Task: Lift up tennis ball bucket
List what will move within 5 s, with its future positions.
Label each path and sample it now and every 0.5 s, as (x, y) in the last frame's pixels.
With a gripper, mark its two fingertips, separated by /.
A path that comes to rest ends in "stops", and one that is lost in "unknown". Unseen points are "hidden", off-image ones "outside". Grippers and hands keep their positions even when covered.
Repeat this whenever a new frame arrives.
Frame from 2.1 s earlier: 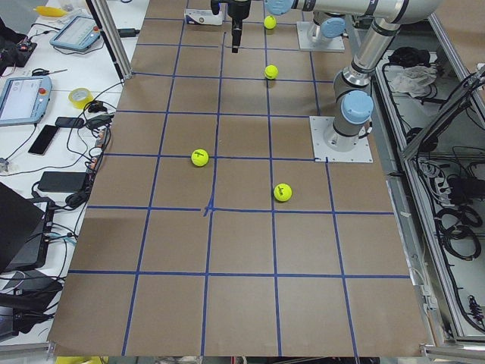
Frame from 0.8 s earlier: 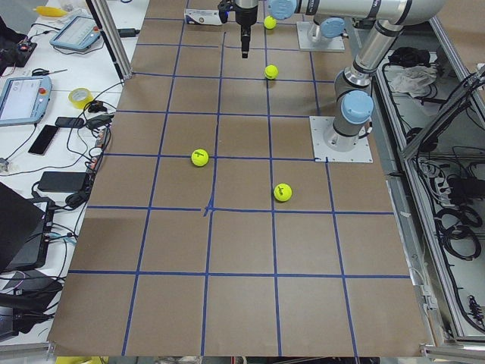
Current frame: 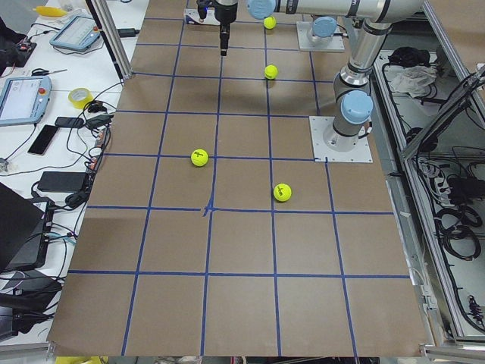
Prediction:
clear tennis ball can: (204, 17) (204, 17) (204, 17) (204, 17) (204, 16) (203, 16) (203, 15) (205, 30) (208, 47) (212, 59) (216, 71)
robot's right gripper: outside (200, 16)/(202, 6) (201, 22)/(203, 12) (203, 26)/(205, 17) (203, 28)/(205, 18) (205, 27)/(206, 20) (206, 23)/(205, 18) (210, 39)/(203, 36) (217, 53)/(207, 53) (220, 69)/(209, 70) (223, 76)/(212, 76)

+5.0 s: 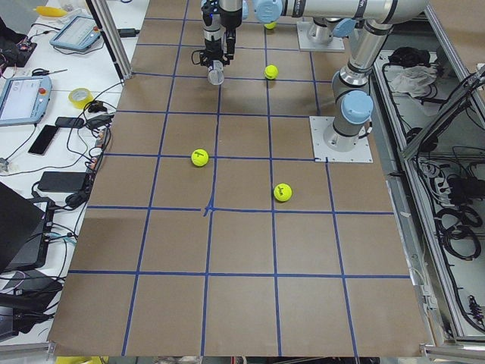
robot's left gripper: (230, 61)/(230, 46) (229, 63)/(229, 47) (225, 65)/(225, 50) (218, 77)/(218, 61) (211, 86)/(211, 68) (203, 90)/(202, 72) (207, 95)/(205, 78) (210, 94)/(207, 77) (210, 91)/(208, 79) (210, 88)/(208, 79) (210, 77)/(209, 74)
robot's right gripper: (223, 76)/(212, 76) (223, 81)/(210, 81) (227, 78)/(210, 77) (228, 60)/(213, 57) (228, 38)/(217, 31) (228, 20)/(223, 9) (226, 0)/outside outside outside outside outside

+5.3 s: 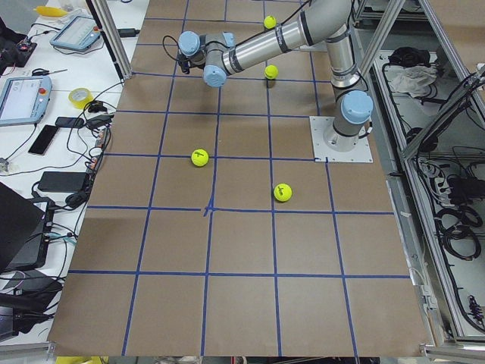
clear tennis ball can: hidden hidden (215, 52) (207, 60) (199, 68) (193, 73) (191, 76) stops
robot's left gripper: (210, 71)/(210, 70) (212, 58)/(212, 58) (211, 45)/(211, 45) (198, 42)/(198, 42) (200, 55)/(200, 55) (193, 58)/(193, 58) (192, 63)/(192, 63) (193, 66)/(193, 65) (191, 62)/(196, 52) (200, 44)/(206, 33) (231, 36)/(235, 23)

